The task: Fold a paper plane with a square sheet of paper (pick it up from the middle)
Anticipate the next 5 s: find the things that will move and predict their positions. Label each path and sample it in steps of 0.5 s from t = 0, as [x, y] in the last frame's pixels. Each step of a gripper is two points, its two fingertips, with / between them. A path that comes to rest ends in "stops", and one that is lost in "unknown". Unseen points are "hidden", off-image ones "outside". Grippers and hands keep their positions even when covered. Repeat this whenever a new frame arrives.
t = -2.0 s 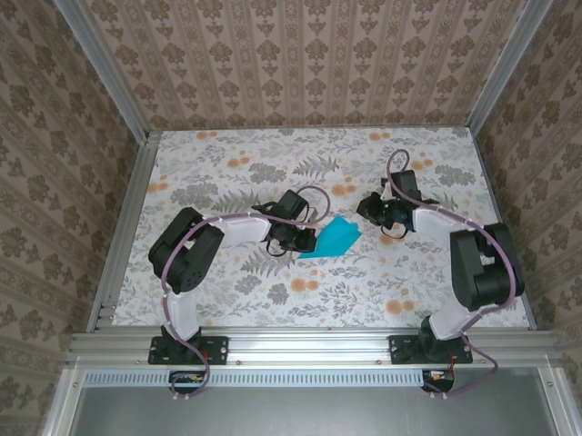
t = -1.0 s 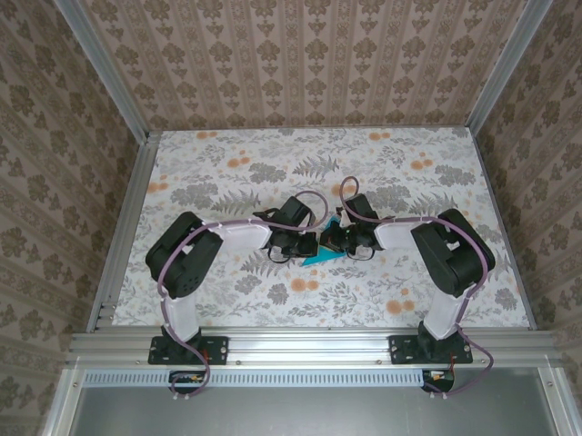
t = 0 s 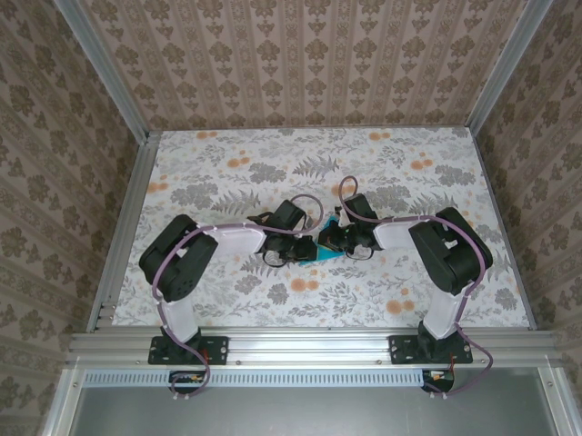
robot's left gripper: [311, 258]/[314, 257] [309, 257]/[312, 257] [302, 259]/[305, 258] [306, 255]/[308, 255] [306, 256]/[308, 255] [307, 259]/[309, 258] [306, 261]/[309, 260] [301, 262]/[303, 261] [295, 261]/[297, 260] [298, 256]/[299, 256] [304, 254]/[305, 254]

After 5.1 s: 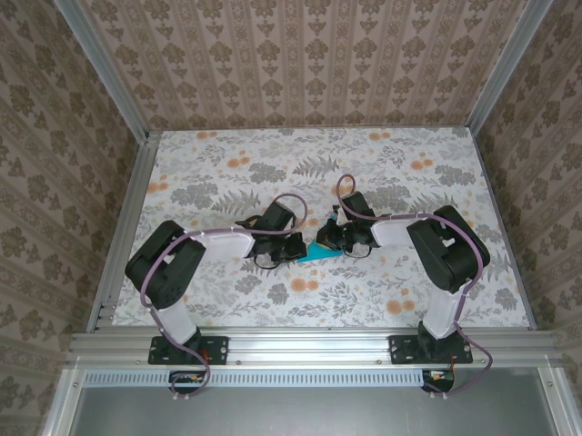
turquoise folded paper: [330, 240] [330, 240] [329, 240] [329, 241] [329, 241] [328, 241] [328, 241] [328, 241] [326, 241] [325, 241] [316, 223]
robot's left gripper: [303, 255]/[304, 255] [302, 256]/[303, 256] [302, 256]/[303, 256] [302, 256]/[302, 256] [302, 257]/[302, 256] [302, 257]/[302, 257] [302, 257]/[302, 257] [299, 251]/[307, 249] [279, 223]/[298, 218] [257, 230]/[281, 221] [256, 224]/[276, 212]
robot's right gripper: [317, 242]/[318, 242] [316, 239]/[318, 240] [310, 248]/[311, 249] [310, 251]/[311, 251] [308, 252]/[309, 252] [322, 240]/[323, 241] [343, 224]/[344, 225] [357, 212]/[363, 218] [336, 228]/[346, 236] [325, 233]/[329, 237] [315, 217]/[315, 218]

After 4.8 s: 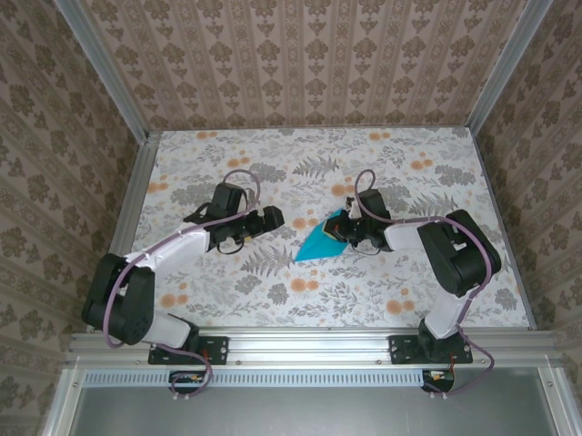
turquoise folded paper: [324, 238] [304, 200] [296, 197] [295, 198] [295, 198] [288, 198] [266, 206] [263, 214] [270, 222] [270, 231] [270, 231]
robot's left gripper: [256, 231]/[280, 221] [265, 214]/[281, 204] [280, 206]/[289, 199] [285, 203]/[289, 200] [286, 202]/[288, 201] [283, 202]/[283, 202] [259, 202]/[260, 202] [251, 214]/[252, 215] [269, 222]/[276, 227] [268, 217]/[286, 220] [214, 232]/[238, 222]
robot's right gripper: [323, 229]/[323, 230] [305, 197]/[305, 197] [297, 192]/[297, 193] [295, 192]/[295, 193] [295, 194]/[295, 194] [305, 192]/[308, 197] [328, 193]/[343, 198] [346, 196]/[364, 202] [354, 197]/[371, 205] [351, 200]/[369, 208] [283, 225]/[298, 225]

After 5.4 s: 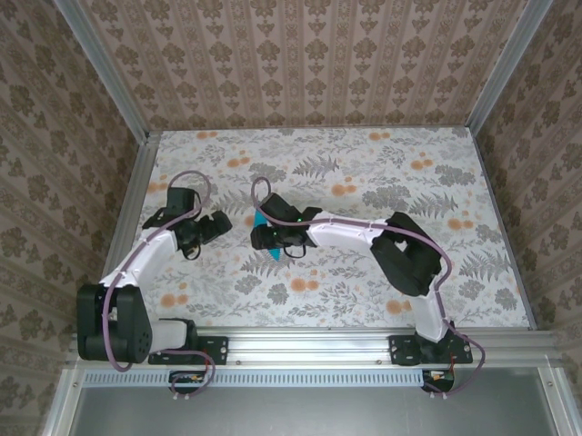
turquoise folded paper: [270, 231] [272, 229] [279, 232] [285, 236] [292, 239] stops
robot's left gripper: [199, 242]/[224, 227] [205, 239]/[230, 223] [208, 237]/[233, 222] [211, 237]/[236, 222] [227, 240]/[250, 226] [264, 253]/[281, 242] [280, 252]/[289, 245] [281, 249]/[289, 242] [285, 243]/[288, 241] stops
robot's right gripper: [257, 240]/[270, 239] [265, 248]/[277, 246] [294, 261]/[306, 255] [292, 247]/[299, 245] [299, 244]/[306, 243] [300, 242]/[306, 243] [300, 242]/[306, 243] [300, 242]/[306, 243] [298, 242]/[306, 243] [303, 241]/[315, 239] [298, 252]/[310, 242]

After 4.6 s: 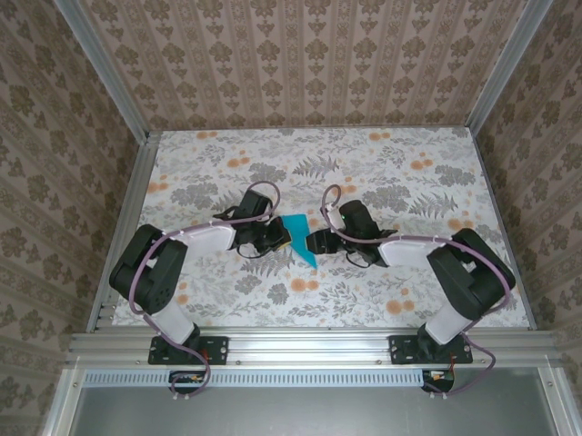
robot's left gripper: [289, 241]/[289, 241] [289, 242]/[289, 241] [288, 243]/[289, 242] [288, 243]/[288, 243] [272, 234]/[283, 226] [263, 239]/[276, 228] [273, 241]/[283, 234] [277, 240]/[287, 234] [280, 236]/[290, 230] [283, 234]/[292, 229] [285, 236]/[294, 231]
robot's right gripper: [306, 241]/[318, 237] [296, 256]/[306, 245] [295, 255]/[304, 245] [296, 252]/[299, 247] [296, 248]/[296, 248] [294, 245]/[295, 244] [295, 250]/[297, 249] [301, 245]/[301, 245] stops

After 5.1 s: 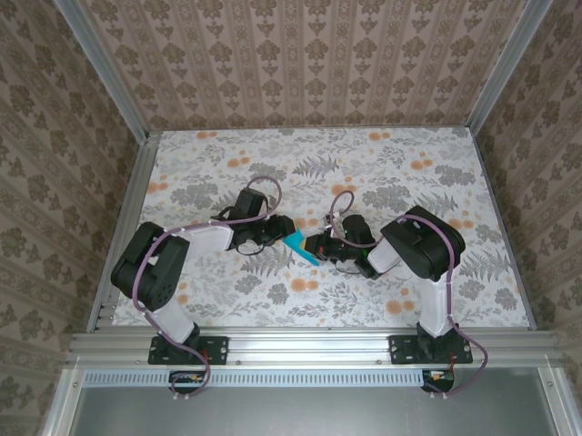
robot's right gripper: [301, 246]/[301, 246] [299, 246]/[299, 246] [300, 247]/[300, 247] [300, 247]/[300, 247] [300, 247]/[300, 247] [300, 247]/[301, 247] [304, 247]/[307, 249] [308, 253]/[311, 254] [310, 255]/[314, 256] [313, 260]/[314, 260] [314, 262]/[315, 262]

